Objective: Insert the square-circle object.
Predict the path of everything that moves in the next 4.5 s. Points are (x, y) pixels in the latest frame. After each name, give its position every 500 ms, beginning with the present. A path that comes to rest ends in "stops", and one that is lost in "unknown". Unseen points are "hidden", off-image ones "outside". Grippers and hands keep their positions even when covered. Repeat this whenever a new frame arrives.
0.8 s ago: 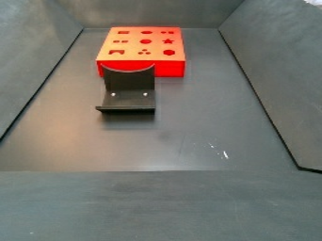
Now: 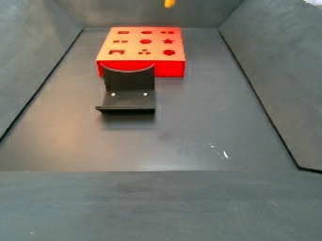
yellow two-pronged square-circle peg: (170, 3) (171, 7) (171, 7) (171, 9) (167, 9) (164, 11) (166, 15) (168, 15) (171, 15) (166, 16)

